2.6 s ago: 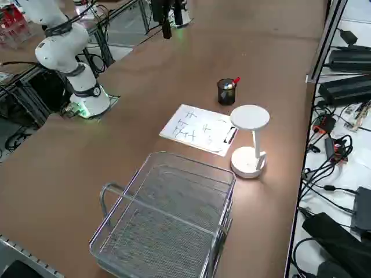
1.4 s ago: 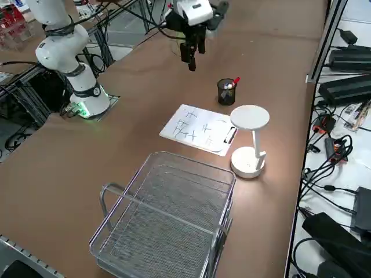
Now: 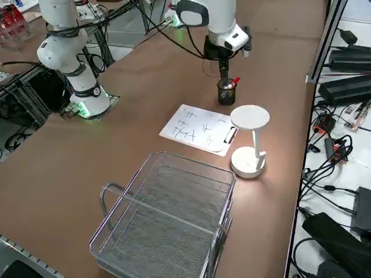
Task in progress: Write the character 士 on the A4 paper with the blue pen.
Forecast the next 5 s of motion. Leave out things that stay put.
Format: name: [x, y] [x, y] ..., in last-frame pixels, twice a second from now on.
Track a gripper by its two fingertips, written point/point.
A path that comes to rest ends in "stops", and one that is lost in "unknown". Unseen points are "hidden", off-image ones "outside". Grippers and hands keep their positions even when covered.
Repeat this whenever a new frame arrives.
gripper: [225, 85]/[224, 71] [225, 87]/[226, 72] [226, 93]/[226, 79] [226, 94]/[226, 80] [228, 93]/[227, 80] [227, 93]/[227, 82] [227, 92]/[227, 82] [226, 92]/[225, 83] [224, 92]/[224, 84] [225, 92]/[224, 84] [228, 89]/[227, 81]

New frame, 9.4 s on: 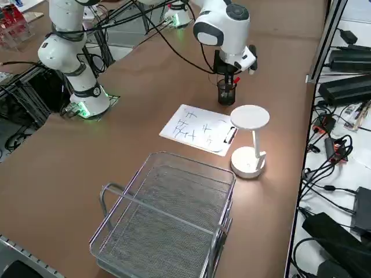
blue marker pen: [225, 93] [226, 93] [227, 87] [227, 81] [223, 76] [213, 72] [199, 79] [184, 93] [174, 99] [170, 105] [168, 110]
gripper: [227, 91]/[227, 86] [226, 89]/[226, 85] [226, 87]/[226, 84] [227, 79]/[227, 75] [228, 68]/[228, 64] [218, 61]/[218, 57] [197, 76]/[198, 72] [184, 86]/[187, 83] [171, 93]/[174, 90] [167, 100]/[170, 98] [166, 106]/[169, 103]

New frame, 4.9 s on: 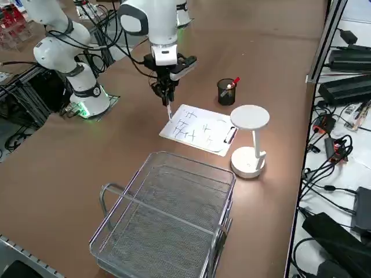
blue marker pen: [169, 109] [167, 113] [165, 116] stops
gripper: [167, 104]/[170, 102] [164, 108]/[168, 106] [162, 112]/[165, 110] [161, 113]/[164, 111] [160, 114]/[164, 112] [160, 115]/[163, 112] [160, 116]/[163, 114] [160, 117]/[163, 114] [160, 116]/[163, 114] [160, 116]/[164, 114] [162, 114]/[165, 112]

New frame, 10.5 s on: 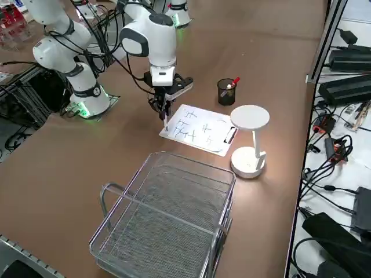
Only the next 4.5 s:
blue marker pen: [165, 123] [165, 123] [165, 122] [166, 121] [168, 120] [169, 118] [168, 116] [167, 115] [167, 115] [167, 118]
gripper: [163, 118]/[167, 116] [163, 118]/[167, 116] [164, 118]/[167, 116] [164, 117]/[167, 115] [166, 115]/[169, 113] [167, 113]/[170, 111] [167, 112]/[171, 110] [166, 109]/[169, 107] [165, 110]/[166, 107] [165, 113]/[165, 110]

